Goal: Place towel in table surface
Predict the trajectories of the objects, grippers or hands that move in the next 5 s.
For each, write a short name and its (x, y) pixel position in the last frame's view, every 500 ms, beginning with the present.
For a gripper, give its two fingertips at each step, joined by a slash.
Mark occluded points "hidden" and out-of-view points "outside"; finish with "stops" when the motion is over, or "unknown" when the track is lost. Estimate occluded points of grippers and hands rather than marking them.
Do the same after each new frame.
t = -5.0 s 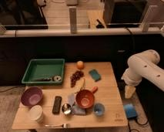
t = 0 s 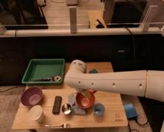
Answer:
robot gripper: (89, 99)/(79, 94) (86, 101)/(78, 96) (83, 102)/(76, 98) (81, 103)/(74, 99) (78, 105)/(72, 101) (77, 105)/(71, 101) (76, 107)/(71, 102) (77, 109)/(71, 104) (77, 112)/(72, 106) (76, 112)/(73, 107) (76, 113)/(74, 109)

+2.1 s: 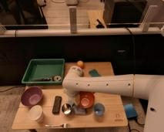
grey-blue towel: (76, 106) (76, 106) (76, 106) (76, 106) (77, 106) (77, 106) (77, 106) (75, 106) (74, 105) (72, 104) (70, 103)
robot gripper: (77, 105)/(71, 101) (77, 105)/(70, 101) (76, 107)/(71, 103) (77, 110)/(71, 104) (77, 112)/(72, 106) (76, 112)/(73, 108) (76, 113)/(74, 109) (74, 111)/(72, 108) (72, 110)/(71, 107) (70, 109)/(69, 106) (69, 108)/(68, 105)

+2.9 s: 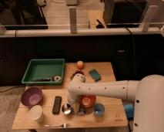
grey-blue towel: (77, 107) (76, 106) (74, 105) (72, 104) (70, 103) (69, 102) (67, 102) (65, 101) (63, 100) (62, 99) (60, 98)
robot gripper: (76, 113)/(74, 109) (75, 112)/(73, 108) (73, 110)/(71, 107) (71, 109)/(70, 106) (69, 108)/(68, 105) (67, 107)/(67, 104) (65, 106)/(65, 103) (63, 105)/(64, 102) (62, 103)/(62, 101) (60, 102)/(61, 100) (58, 101)/(59, 99)

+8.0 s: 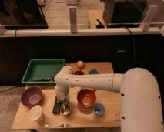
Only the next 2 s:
grey-blue towel: (64, 100) (70, 103) (72, 104) stops
robot gripper: (61, 103)/(63, 101) (67, 104)/(68, 102) (71, 106)/(68, 101) (73, 107)/(63, 97) (74, 107)/(62, 97)

